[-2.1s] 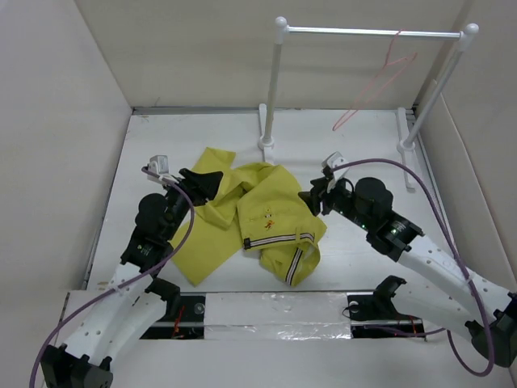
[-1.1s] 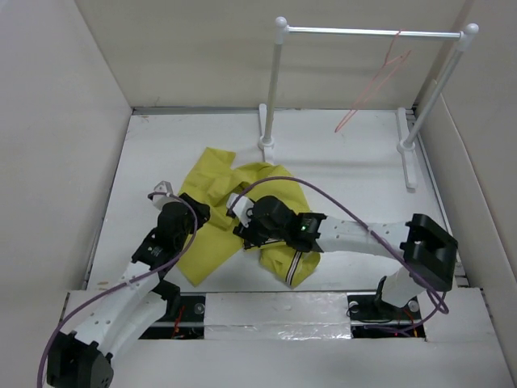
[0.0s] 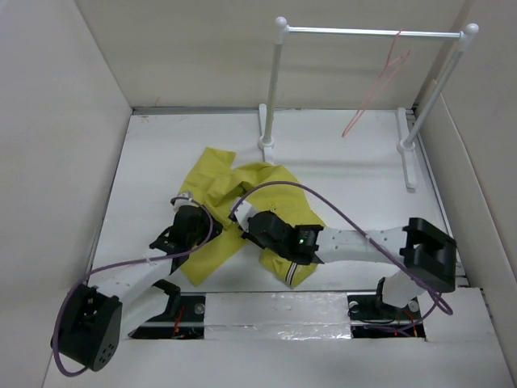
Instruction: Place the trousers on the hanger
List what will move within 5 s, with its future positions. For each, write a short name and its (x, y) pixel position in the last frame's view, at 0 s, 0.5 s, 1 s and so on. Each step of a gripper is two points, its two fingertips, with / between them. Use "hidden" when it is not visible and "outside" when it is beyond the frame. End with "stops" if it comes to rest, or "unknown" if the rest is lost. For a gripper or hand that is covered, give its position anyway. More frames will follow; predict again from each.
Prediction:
yellow-green trousers: (246, 215) (252, 214) (262, 214) (277, 212) (297, 209) (295, 209) (298, 207) (302, 204) (306, 206) stops
robot's left gripper: (212, 230)/(221, 225) (235, 227)/(250, 225) (246, 219)/(260, 218) (239, 215)/(241, 215) (204, 208)/(217, 201) (211, 198)/(223, 190) (201, 165)/(203, 164) (166, 151)/(167, 149) (198, 139)/(206, 133) (195, 162)/(208, 152) (157, 206)/(165, 192)
robot's right gripper: (252, 226)/(252, 225) (309, 187)/(310, 187) (342, 180)/(343, 180) (376, 177)/(378, 177) (394, 164)/(395, 164) (392, 160)/(393, 161) (399, 158)/(400, 158) (422, 170)/(424, 170) (415, 166)/(416, 166) (371, 147)/(371, 147) (295, 202)/(295, 202)

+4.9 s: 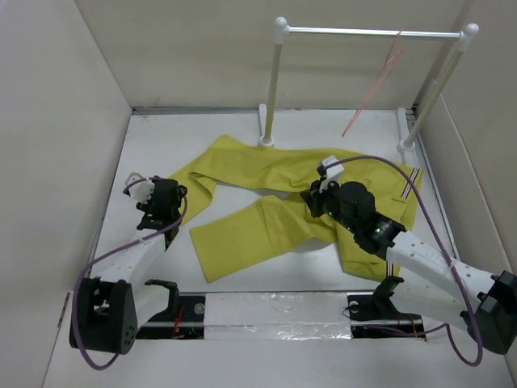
yellow-green trousers: (309, 207) (309, 207) (308, 205) (303, 204) (295, 200) (290, 200) stops
robot's left gripper: (163, 201)/(173, 187) (162, 199)/(168, 188) (160, 183)/(161, 181) (144, 177)/(146, 175) (119, 134)/(121, 132) (202, 149)/(208, 146) (271, 218)/(285, 222) (286, 214)/(307, 223) (297, 221)/(316, 233) (304, 225)/(306, 226) (289, 227)/(291, 228)
robot's right gripper: (301, 191)/(301, 191) (292, 207)/(294, 206) (301, 201)/(303, 200) (302, 203)/(304, 201) (302, 206)/(305, 204) (316, 198)/(316, 198) (355, 183)/(373, 185) (405, 188)/(421, 201) (407, 188)/(418, 202) (410, 191)/(410, 191) (422, 156)/(423, 157)

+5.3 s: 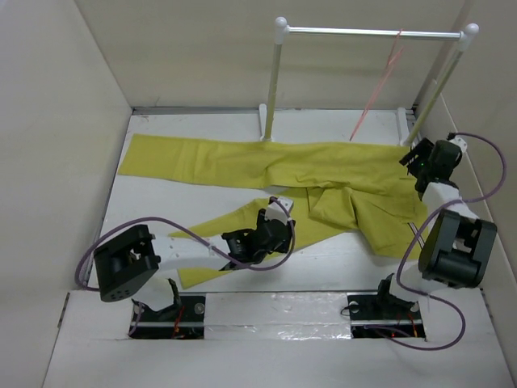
robot's left gripper: (275, 228)/(289, 234) (229, 202)/(238, 200) (194, 193)/(202, 188) (192, 193)/(200, 189) (194, 197)/(202, 193) (206, 237)/(215, 231) (190, 243)/(197, 234) (193, 246)/(199, 237) (191, 242)/(194, 238) (189, 238)/(191, 236) (183, 243)/(193, 231)
robot's right gripper: (404, 156)/(418, 167) (291, 202)/(291, 202) (222, 263)/(227, 243) (215, 252)/(216, 248) (214, 204)/(214, 204) (228, 195)/(228, 195) (260, 190)/(260, 190) (280, 184)/(280, 184) (288, 183)/(288, 183) (291, 181)/(291, 181) (293, 179)/(293, 179)

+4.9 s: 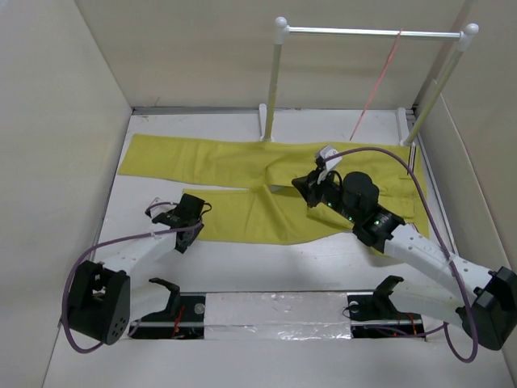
yellow-green trousers: (292, 188) (292, 188) (292, 187) (293, 186) (291, 190) (284, 199) (283, 200) (282, 198) (288, 191) stops
robot's left gripper: (183, 243)/(193, 231) (183, 234)/(186, 230) (182, 227)/(184, 226) (162, 190)/(164, 188) (116, 174)/(118, 172) (103, 181)/(106, 179) (114, 188)/(116, 187) (117, 188)/(119, 187) (126, 188)/(128, 187) (123, 192)/(125, 191) (119, 193)/(121, 192)
robot's right gripper: (292, 180)/(292, 180) (295, 180)/(295, 180) (296, 179)/(296, 179) (294, 184)/(310, 176) (365, 196)/(379, 200) (412, 209)/(425, 224) (411, 209)/(420, 219) (415, 186)/(415, 186) (421, 185)/(434, 199) (428, 211)/(435, 224) (432, 215)/(432, 215)

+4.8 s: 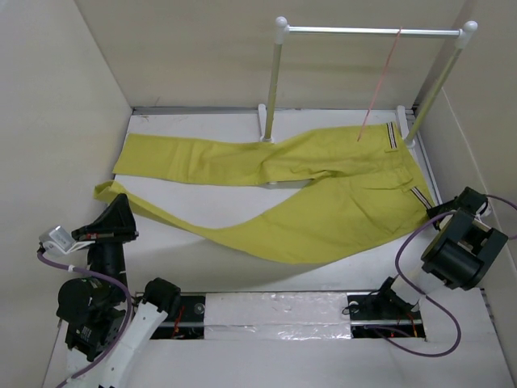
yellow-green trousers: (289, 188) (291, 194) (296, 205) (292, 192) (291, 179) (291, 174) (288, 174) (288, 172) (288, 168) (291, 171) (292, 171)
robot's left gripper: (122, 192)/(124, 191) (119, 192)/(121, 191) (103, 198)/(105, 197) (103, 187)/(105, 185) (105, 175)/(108, 172) (104, 153)/(107, 151) (103, 161)/(105, 159) (115, 147)/(117, 145) (121, 138)/(123, 137) (120, 139)/(131, 132) (130, 178)/(138, 170)
robot's right gripper: (431, 213)/(433, 217) (451, 203)/(451, 203) (462, 218)/(462, 218) (449, 172)/(449, 172) (448, 145)/(448, 145) (440, 144)/(440, 144) (434, 141)/(434, 141) (431, 139)/(431, 139) (426, 136)/(426, 136) (420, 127)/(431, 136) (375, 148)/(375, 148)

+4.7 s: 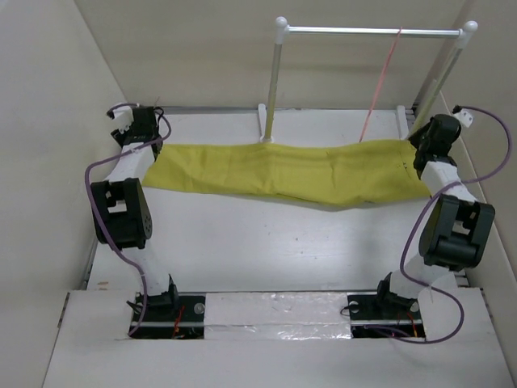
yellow-green trousers: (292, 171) (292, 171) (292, 171) (292, 171) (292, 172) (292, 173) (292, 188) (287, 203) (287, 203) (282, 202) (268, 195)
robot's left gripper: (126, 152)/(134, 146) (136, 187)/(145, 179) (145, 189)/(151, 180) (148, 184)/(149, 182) (148, 183)/(149, 181) (143, 182)/(144, 180) (130, 187)/(132, 186) (133, 192)/(141, 182) (240, 150)/(242, 149) (277, 198)/(280, 198) (275, 215)/(278, 215)
robot's right gripper: (417, 133)/(417, 133) (368, 156)/(368, 156) (351, 153)/(361, 157) (389, 167)/(402, 178) (407, 186)/(415, 201) (410, 191)/(410, 191) (424, 199)/(424, 199) (424, 213)/(436, 233) (427, 220)/(434, 239) (430, 208)/(430, 208) (370, 164)/(370, 164)

